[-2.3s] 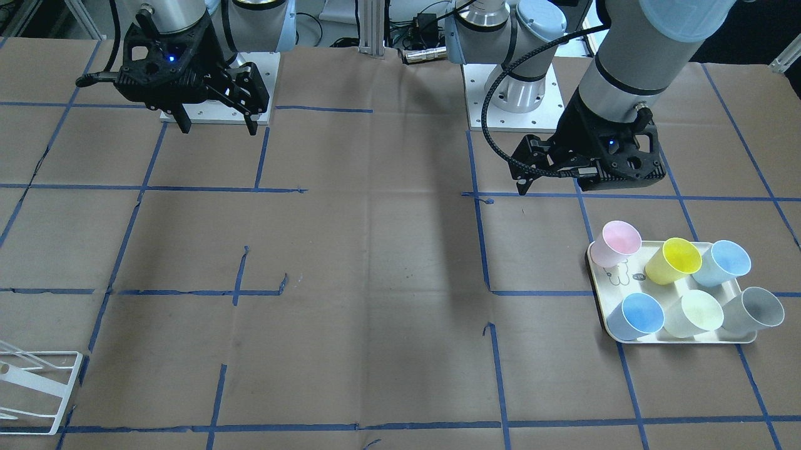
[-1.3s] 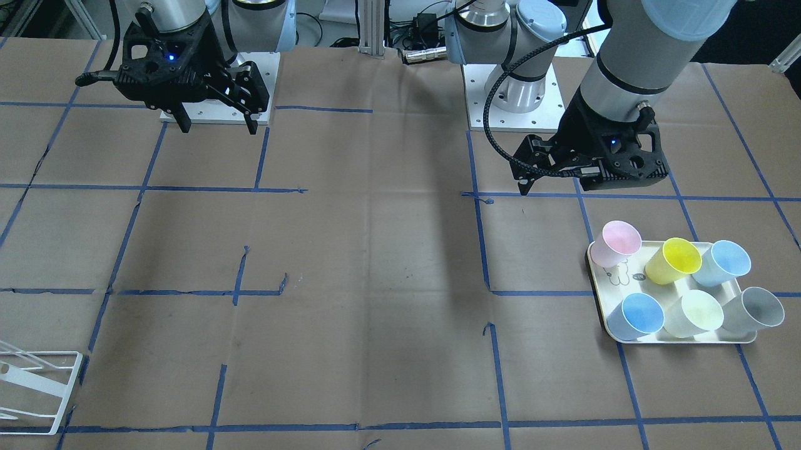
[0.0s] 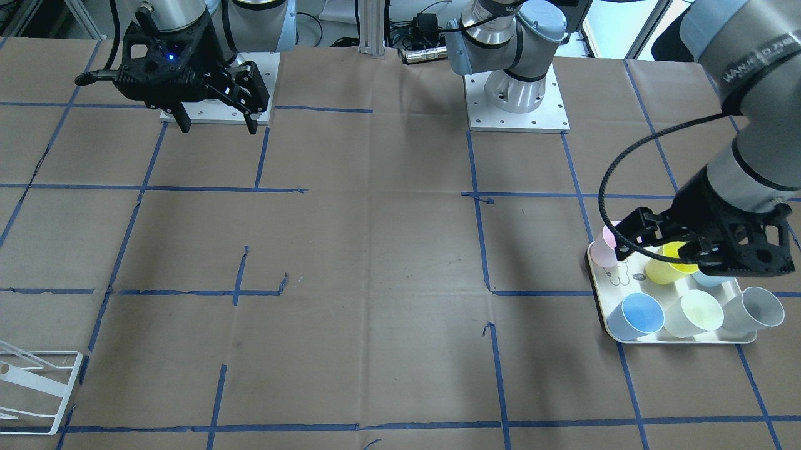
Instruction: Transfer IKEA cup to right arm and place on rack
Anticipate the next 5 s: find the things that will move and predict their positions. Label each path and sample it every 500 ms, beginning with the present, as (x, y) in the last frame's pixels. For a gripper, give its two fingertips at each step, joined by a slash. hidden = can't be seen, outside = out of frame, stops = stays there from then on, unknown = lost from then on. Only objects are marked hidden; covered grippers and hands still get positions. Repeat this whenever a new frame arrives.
light blue cup: (635, 318) (635, 318) (635, 318) (635, 318) (635, 318) (635, 318) (635, 318) (638, 318) (646, 318) (655, 316) (675, 309)
robot's left gripper: (677, 254)/(619, 253) (713, 276)/(657, 275) (684, 293)/(634, 293) (656, 305)/(609, 305) (647, 311)/(602, 311) (640, 314)/(596, 314) (636, 315)/(599, 315) (620, 317)/(617, 317) (627, 318)/(625, 318) (636, 312)/(635, 312) (658, 300)/(656, 300)
robot's right gripper: (253, 132)/(192, 130) (253, 132)/(192, 130) (253, 133)/(192, 131) (253, 133)/(192, 131) (253, 133)/(192, 131) (253, 133)/(193, 131) (254, 133)/(193, 131) (254, 133)/(193, 131) (254, 133)/(194, 131) (254, 133)/(194, 131) (271, 143)/(212, 146)

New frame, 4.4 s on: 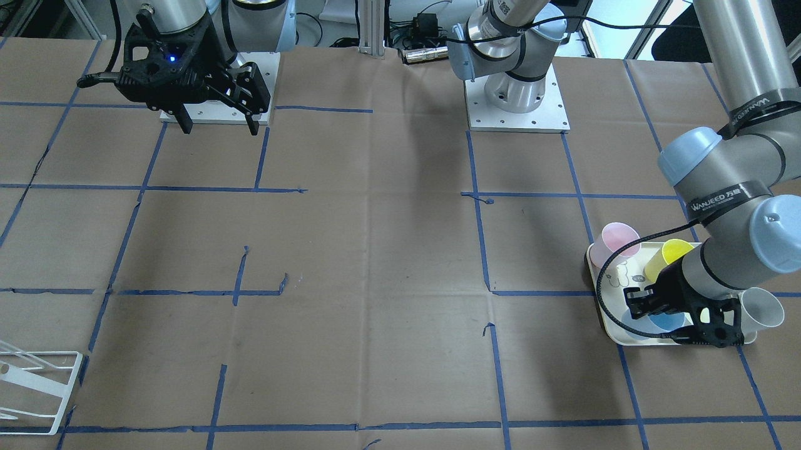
light blue cup: (652, 318) (673, 310) (675, 309) (631, 324) (587, 338) (542, 334) (496, 306) (450, 278) (400, 256) (368, 244) (367, 239)
robot's left gripper: (635, 313)/(633, 313) (653, 302)/(651, 302) (670, 289)/(668, 288) (620, 287)/(618, 287) (577, 309)/(575, 309) (526, 326)/(525, 324) (476, 293)/(475, 292) (438, 251)/(437, 249) (395, 227)/(394, 225) (365, 223)/(365, 222) (363, 215)/(362, 214)
robot's right gripper: (254, 133)/(194, 131) (264, 139)/(204, 140) (310, 162)/(259, 175) (328, 176)/(285, 188) (332, 189)/(298, 197) (333, 175)/(310, 194) (322, 158)/(309, 187) (314, 157)/(311, 193) (306, 174)/(309, 211) (289, 206)/(297, 236) (272, 220)/(287, 248)

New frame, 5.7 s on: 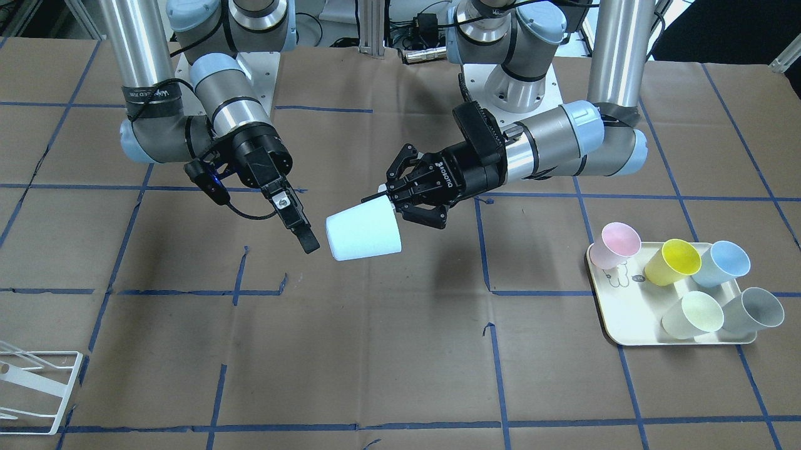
light blue cup: (364, 231) (364, 231) (364, 231) (364, 231) (364, 231) (364, 230) (363, 228) (363, 226) (334, 242) (301, 260) (251, 283)
robot's left gripper: (363, 209)/(362, 207) (363, 207)/(362, 206) (363, 207)/(362, 205) (363, 207)/(362, 205) (363, 207)/(362, 205) (363, 207)/(362, 205) (363, 207)/(362, 205) (366, 212)/(360, 197) (394, 232)/(370, 177) (454, 253)/(419, 195) (520, 304)/(471, 255)
robot's right gripper: (295, 226)/(312, 249) (313, 225)/(331, 247) (331, 220)/(347, 244) (340, 236)/(355, 257) (350, 233)/(363, 254) (352, 232)/(365, 253) (355, 236)/(366, 254) (357, 237)/(366, 254) (357, 238)/(366, 254) (337, 245)/(345, 268) (256, 281)/(250, 312)

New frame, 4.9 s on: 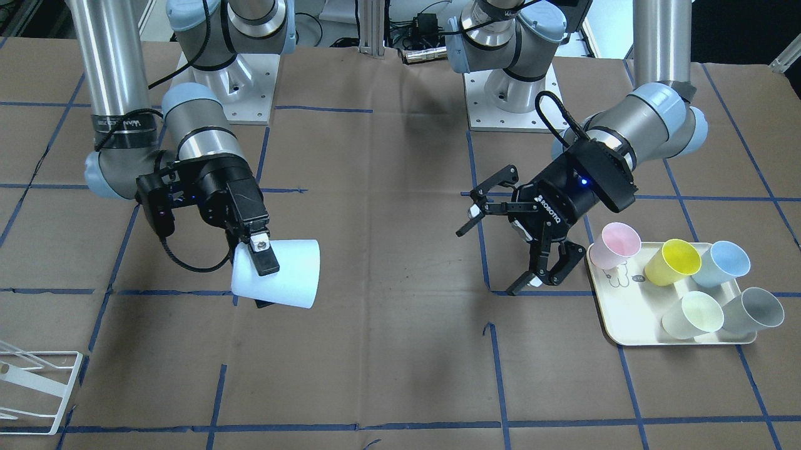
light blue cup: (277, 273) (188, 309) (102, 345) (19, 380) hidden hidden hidden hidden hidden hidden hidden
robot's left gripper: (503, 290)/(458, 236) (563, 334)/(510, 301) (589, 336)/(533, 321) (586, 307)/(530, 304) (594, 260)/(540, 267) (602, 236)/(544, 243) (592, 235)/(531, 233) (592, 234)/(532, 231) (598, 233)/(538, 231) stops
robot's right gripper: (276, 272)/(276, 302) (199, 308)/(175, 339) (110, 347)/(60, 369) outside outside outside outside outside outside outside outside

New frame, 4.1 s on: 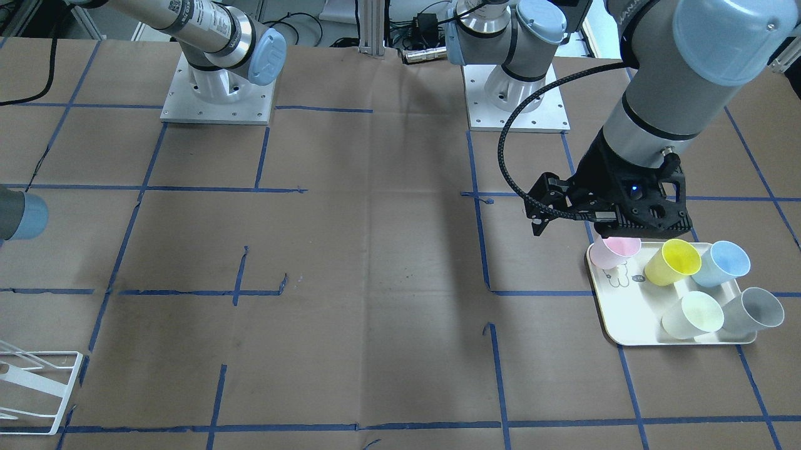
robot's left gripper: (599, 233)/(538, 231) (599, 234)/(538, 232) (599, 232)/(538, 230) (611, 231)/(552, 230) (636, 214)/(584, 212) (663, 205)/(615, 205) (655, 221)/(611, 221) (637, 236)/(595, 236) (624, 241)/(583, 241) (612, 239)/(574, 239) (612, 243)/(581, 243)
robot's right gripper: outside outside outside outside (10, 399)/outside (201, 357)/(119, 403) (318, 337)/(255, 385) (347, 328)/(304, 370) (359, 311)/(335, 350) (364, 299)/(343, 341) (372, 293)/(350, 337)

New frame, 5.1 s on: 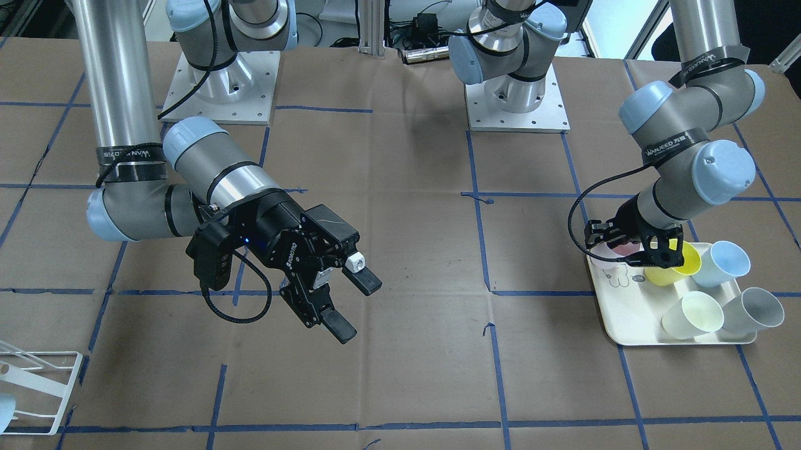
pink cup: (615, 245) (632, 249) (650, 253) (689, 259) (692, 286) (662, 329) (621, 356) (551, 347) (482, 337) (453, 301) (425, 264)
robot's left gripper: (608, 244)/(586, 244) (603, 245)/(601, 245) (630, 246)/(628, 246) (671, 249)/(669, 249) (705, 257)/(703, 257) (660, 311)/(658, 310) (612, 341)/(610, 339) (555, 342)/(553, 340) (479, 313)/(478, 311) (417, 269)/(416, 267) (412, 235)/(411, 233)
robot's right gripper: (374, 291)/(352, 336) (378, 289)/(355, 335) (378, 287)/(356, 334) (377, 286)/(357, 332) (374, 277)/(357, 326) (368, 272)/(360, 321) (376, 277)/(374, 318) (377, 298)/(378, 322) (374, 312)/(374, 323) (370, 311)/(371, 321) (355, 311)/(358, 320)

